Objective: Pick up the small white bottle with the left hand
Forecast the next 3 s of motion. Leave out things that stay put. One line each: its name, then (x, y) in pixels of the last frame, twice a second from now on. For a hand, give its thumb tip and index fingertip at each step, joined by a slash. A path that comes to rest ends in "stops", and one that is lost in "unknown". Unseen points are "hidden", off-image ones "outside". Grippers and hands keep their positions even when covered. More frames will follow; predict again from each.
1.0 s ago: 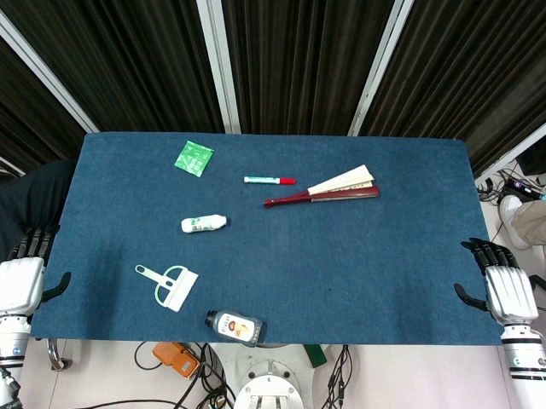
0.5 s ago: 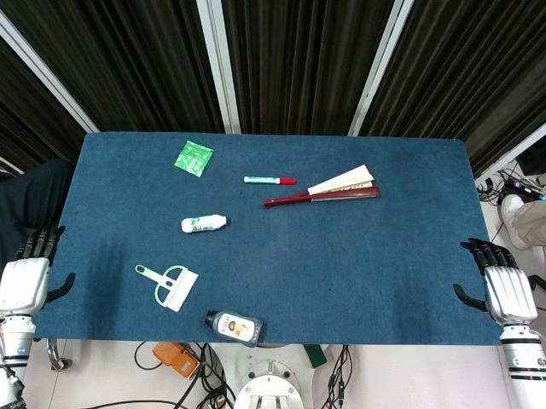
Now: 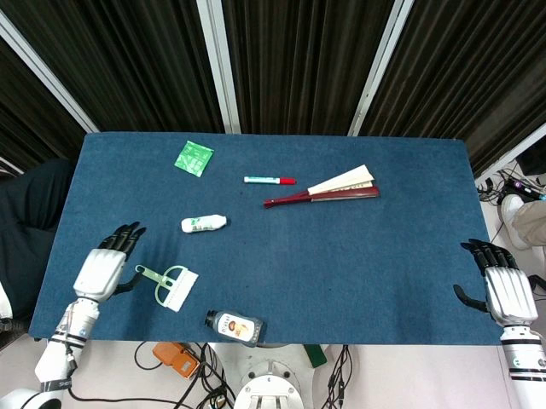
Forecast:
small white bottle: (204, 223) (204, 223) (204, 223) (204, 223) (203, 222) (202, 224) (191, 202)
left robot hand: (141, 273)/(145, 228) (187, 255)/(197, 213) (200, 239)/(210, 207) (205, 233)/(213, 208) (199, 231)/(205, 211) (198, 232)/(202, 215) (186, 212)/(189, 193)

